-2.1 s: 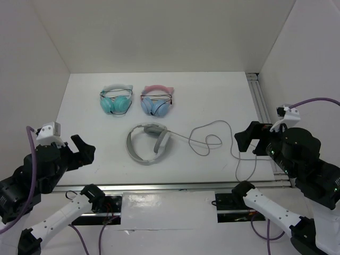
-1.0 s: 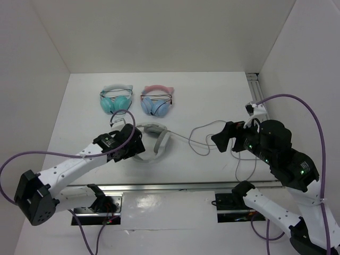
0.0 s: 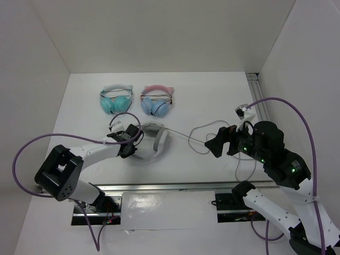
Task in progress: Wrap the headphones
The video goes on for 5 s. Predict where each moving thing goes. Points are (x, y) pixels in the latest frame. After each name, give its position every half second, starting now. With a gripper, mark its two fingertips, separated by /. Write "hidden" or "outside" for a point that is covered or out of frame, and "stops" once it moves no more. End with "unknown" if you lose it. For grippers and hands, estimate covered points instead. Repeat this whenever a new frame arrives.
white-grey wired headphones: (149, 141) (138, 124) (134, 111) (135, 104) (133, 94) (128, 88) (122, 83) (121, 81) (121, 87) (129, 107) (139, 119)
robot's left gripper: (128, 152)/(128, 152) (113, 128)/(114, 128) (99, 116)/(100, 116) (100, 106)/(100, 106) (99, 101)/(100, 101) (94, 92)/(95, 92) (90, 93)/(90, 93) (89, 93)/(90, 92) (86, 95)/(87, 95) (91, 116)/(92, 116) (108, 118)/(109, 118)
robot's right gripper: (205, 142)/(222, 136) (202, 138)/(215, 128) (189, 125)/(199, 111) (179, 111)/(193, 103) (166, 127)/(173, 112) (156, 136)/(159, 131) (158, 144)/(160, 142) (160, 149)/(163, 145) (168, 148)/(168, 148) (181, 135)/(181, 135) (172, 143)/(172, 143)

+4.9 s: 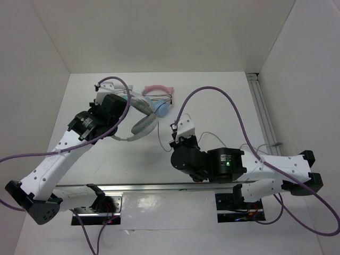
white-grey wired headphones: (136, 114) (148, 134) (160, 154) (168, 171) (164, 170) (164, 158) (163, 136) (162, 91) (150, 76) (146, 74) (134, 57)
robot's left gripper: (100, 116)/(101, 116) (119, 128)/(119, 128) (139, 137)/(139, 137) (150, 147)/(151, 148) (148, 149)/(148, 150) (139, 134)/(140, 134) (136, 121)/(137, 121) (125, 93)/(126, 93) (115, 77)/(116, 77) (116, 88)/(117, 88) (107, 71)/(107, 71)
robot's right gripper: (177, 135)/(177, 135) (181, 138)/(181, 138) (176, 133)/(176, 133) (177, 121)/(177, 121) (186, 113)/(186, 113) (190, 110)/(190, 110) (166, 130)/(166, 130) (157, 147)/(157, 147) (156, 161)/(156, 161) (151, 167)/(151, 167) (145, 192)/(145, 192)

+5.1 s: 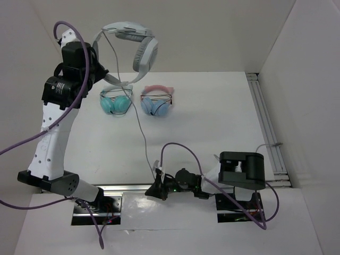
white-grey wired headphones: (130, 50) (118, 54) (113, 59) (116, 63) (118, 68) (127, 78) (141, 90) (150, 106) (163, 123) (169, 134) (167, 139)
robot's left gripper: (101, 68)/(101, 67) (91, 75)/(92, 75) (90, 78)/(91, 77) (93, 79)/(94, 78) (95, 84)/(96, 84) (104, 96)/(104, 96) (118, 97)/(119, 97) (123, 107)/(123, 107) (137, 119)/(137, 119) (144, 115)/(144, 116) (143, 121)/(143, 121)
robot's right gripper: (145, 193)/(145, 193) (147, 202)/(147, 202) (162, 190)/(162, 190) (168, 183)/(168, 183) (174, 190)/(174, 190) (171, 196)/(171, 196) (148, 166)/(148, 166) (153, 95)/(153, 95) (179, 65)/(179, 65) (190, 61)/(190, 61) (189, 73)/(189, 73)

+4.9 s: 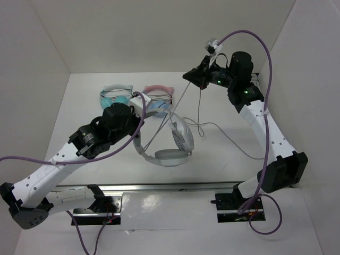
white-grey wired headphones: (167, 139) (168, 140) (160, 129) (157, 113) (157, 106) (138, 72) (136, 60) (134, 81) (140, 106) (159, 132) (163, 138)
robot's left gripper: (143, 121)/(144, 122) (143, 121)/(144, 122) (135, 116)/(136, 116) (128, 102)/(129, 102) (128, 101)/(129, 102) (101, 77)/(102, 77) (100, 71)/(101, 70) (93, 101)/(94, 100) (112, 113)/(113, 113) (132, 125)/(133, 125) (134, 125)/(135, 125)
robot's right gripper: (184, 75)/(184, 75) (193, 77)/(193, 77) (195, 79)/(195, 79) (171, 82)/(171, 82) (157, 110)/(158, 109) (153, 133)/(153, 133) (150, 154)/(150, 154) (146, 155)/(146, 155) (161, 100)/(161, 100) (168, 79)/(168, 79) (174, 86)/(175, 86)

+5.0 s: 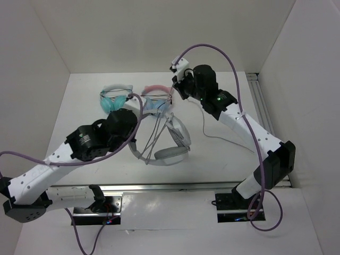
white-grey wired headphones: (164, 139) (160, 116) (149, 78) (138, 69) (132, 87) (152, 117) (172, 141) (169, 129) (155, 104) (138, 86) (141, 109)
robot's left gripper: (135, 125)/(136, 126) (127, 112)/(128, 112) (107, 77)/(108, 77) (100, 76)/(100, 75) (100, 96)/(101, 96) (125, 121)/(126, 121) (144, 129)/(145, 130) (135, 116)/(136, 117) (117, 95)/(118, 95) (102, 92)/(103, 92) (109, 112)/(110, 112)
robot's right gripper: (174, 86)/(175, 85) (153, 115)/(153, 114) (158, 149)/(158, 149) (157, 160)/(157, 160) (153, 164)/(153, 164) (175, 93)/(175, 93) (177, 92)/(177, 92) (165, 108)/(165, 108) (161, 141)/(162, 140) (158, 154)/(158, 154) (146, 177)/(146, 177)

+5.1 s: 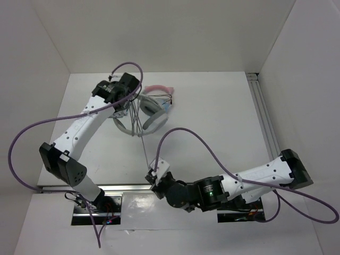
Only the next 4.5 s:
white-grey wired headphones: (142, 113) (151, 135) (167, 151) (169, 155) (169, 157) (163, 152) (164, 149) (162, 142) (155, 134) (152, 138)
robot's left gripper: (112, 116)/(113, 116) (125, 130)/(126, 130) (145, 141)/(145, 141) (145, 149)/(146, 149) (143, 144)/(144, 144) (135, 138)/(136, 139) (137, 131)/(138, 132) (132, 123)/(132, 123) (124, 123)/(124, 123) (122, 143)/(123, 143)
robot's right gripper: (146, 176)/(146, 176) (177, 138)/(177, 138) (183, 125)/(183, 125) (183, 116)/(185, 114) (180, 118)/(181, 117) (172, 121)/(177, 114) (170, 129)/(180, 117) (182, 124)/(198, 115) (199, 118)/(219, 118) (200, 122)/(219, 122)

